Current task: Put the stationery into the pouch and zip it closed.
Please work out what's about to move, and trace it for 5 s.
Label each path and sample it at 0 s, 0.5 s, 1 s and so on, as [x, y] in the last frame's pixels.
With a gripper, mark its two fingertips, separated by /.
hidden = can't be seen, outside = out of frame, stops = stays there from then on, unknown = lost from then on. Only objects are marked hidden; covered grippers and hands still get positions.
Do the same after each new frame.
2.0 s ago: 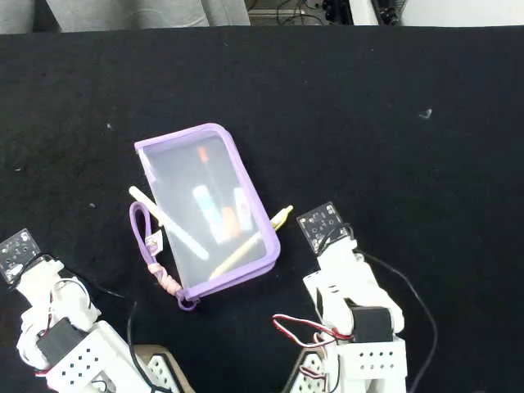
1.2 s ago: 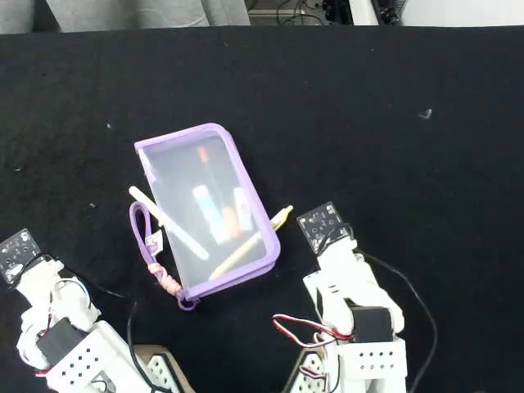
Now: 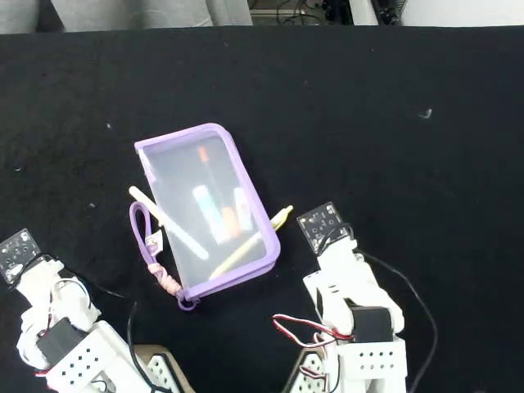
purple mesh zipper pouch: [208, 210] [208, 210] [208, 210] [208, 210] [208, 210] [208, 210] [208, 210] [210, 207] [213, 202] [212, 199] [208, 194]
right gripper: [323, 278]/[328, 276] [323, 278]/[328, 276] [323, 278]/[328, 276] [321, 273]/[327, 269] [277, 272]/[295, 246] [195, 251]/[221, 222] [169, 263]/[194, 236] [166, 279]/[187, 255] [171, 282]/[186, 267] [173, 276]/[179, 270] [157, 261]/[163, 255]

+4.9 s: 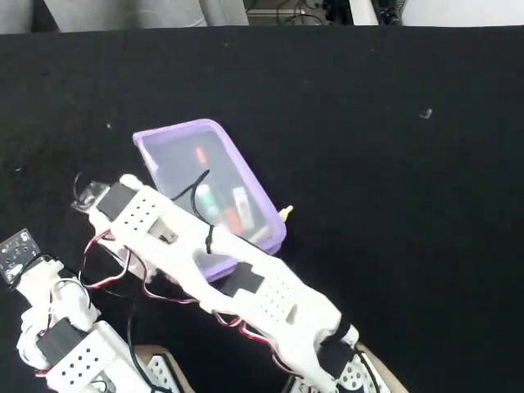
purple mesh zipper pouch: [210, 198] [194, 174] [172, 150] [196, 148] [219, 168] [225, 171] [222, 179] [219, 184] stops
left gripper: [56, 293]/[51, 296] [56, 293]/[51, 296] [56, 293]/[51, 296] [56, 293]/[51, 296] [56, 293]/[51, 296] [56, 293]/[51, 296] [85, 282]/[80, 283] [133, 273]/[128, 271] [185, 266]/[181, 263] [216, 262]/[213, 259] [219, 249]/[226, 247]
right gripper: [165, 271]/[171, 265] [126, 210]/[133, 203] [111, 129]/[119, 122] [140, 131]/[149, 125] [174, 175]/[183, 169] [192, 203]/[200, 197] [186, 228]/[199, 216] [181, 240]/[197, 224] [187, 240]/[200, 226] [188, 233]/[201, 220] [187, 230]/[201, 217]

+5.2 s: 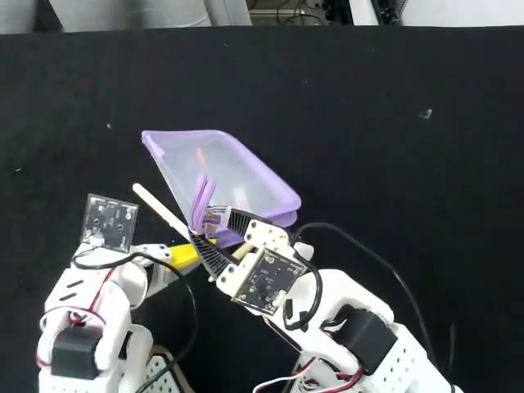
purple mesh zipper pouch: [220, 183] [218, 175] [217, 171] [217, 168] [220, 171] [222, 169] [223, 165] [221, 157] [231, 176] [243, 201] [252, 209]
left gripper: [217, 240]/[232, 237] [213, 234]/[232, 237] [211, 233]/[228, 236] [208, 231]/[210, 235] [208, 229]/[210, 232] [213, 224]/[219, 228] [217, 227]/[229, 231] [209, 213]/[215, 218] [190, 203]/[192, 205] [170, 194]/[168, 193] [162, 192]/[158, 190]
right gripper: [187, 230]/[201, 217] [189, 230]/[201, 217] [193, 227]/[204, 214] [204, 220]/[215, 204] [204, 220]/[215, 204] [201, 225]/[210, 209] [200, 228]/[209, 211] [196, 241]/[207, 224] [197, 248]/[208, 234] [200, 253]/[210, 242] [221, 259]/[230, 248]

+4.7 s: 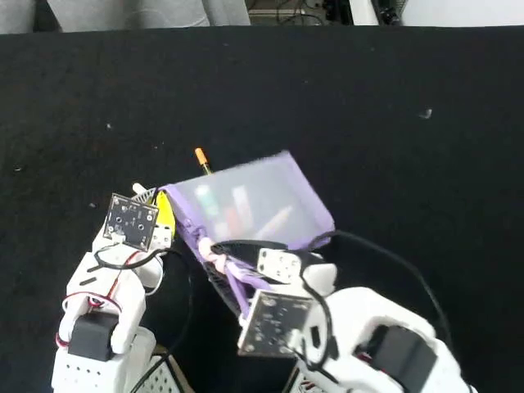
purple mesh zipper pouch: [248, 211] [254, 208] [263, 201] [262, 201] [292, 205] [316, 209] [317, 216] [307, 227] [293, 220] [279, 213] [242, 181]
left gripper: [162, 191]/[158, 188] [161, 193]/[157, 191] [167, 195]/[163, 192] [167, 196]/[161, 195] [207, 209]/[182, 198] [243, 222]/[203, 202] [258, 231]/[216, 209] [247, 222]/[204, 202] [231, 215]/[203, 201] [216, 208]/[202, 200] [179, 187]/[173, 182]
right gripper: [201, 255]/[211, 246] [234, 262]/[243, 249] [291, 266]/[301, 255] [289, 263]/[299, 251] [294, 266]/[306, 255] [299, 270]/[312, 260] [303, 277]/[314, 267] [305, 294]/[318, 280] [309, 297]/[331, 267] [312, 301]/[344, 254] [312, 301]/[352, 241]

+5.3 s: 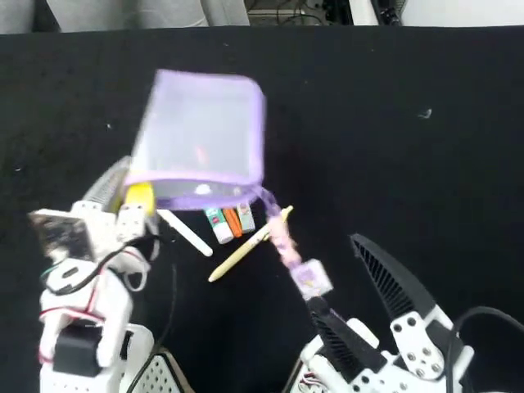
purple mesh zipper pouch: [201, 139] [101, 175] [18, 206] [7, 223] [7, 224] [7, 223] [37, 182] [98, 174] [126, 178] [151, 182] [164, 181]
orange and black marker: [218, 193] hidden hidden hidden [218, 193] [217, 193] [231, 160] [232, 96] [247, 104] [261, 114] [271, 130]
left gripper: [138, 160]/[130, 156] [62, 196]/[58, 195] [2, 225]/[0, 225] outside outside outside [5, 219]/[0, 219] [41, 205]/[33, 205] [73, 197]/[65, 196] [102, 189]/[96, 188] [118, 184]/[112, 181]
right gripper: [308, 298]/[352, 235] [248, 253]/[288, 208] [198, 212]/[234, 183] [187, 185]/[218, 166] [190, 172]/[216, 159] [201, 165]/[209, 162] [219, 129]/[228, 127] [219, 56]/[231, 52] [231, 55]/[248, 51] [244, 58]/[265, 54] [256, 79]/[280, 73]

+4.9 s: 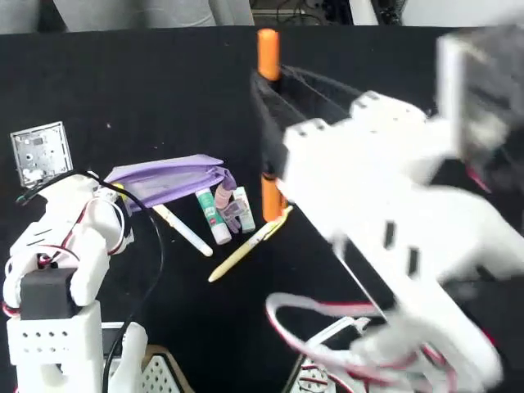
purple mesh zipper pouch: [164, 181] [164, 179] [164, 179] [164, 179] [164, 179] [164, 179] [164, 179] [105, 168] [26, 170] [2, 172] [2, 172]
orange and black marker: [271, 128] [273, 141] [229, 142] [183, 161] [174, 167] [160, 165] [172, 184] [120, 160] [28, 165] hidden hidden
left gripper: [118, 184]/[111, 182] [120, 182]/[113, 179] [120, 182]/[114, 179] [120, 182]/[114, 179] [120, 182]/[114, 179] [120, 182]/[114, 179] [120, 182]/[114, 179] [59, 175]/[52, 174] outside outside outside
right gripper: [255, 75]/[279, 70] [261, 93]/[286, 87] [224, 115]/[248, 105] [176, 143]/[199, 131] [164, 155]/[187, 142] [138, 162]/[152, 147] [142, 170]/[187, 119] [169, 167]/[228, 108] [153, 177]/[200, 124] [147, 196]/[183, 157] [149, 210]/[174, 183]

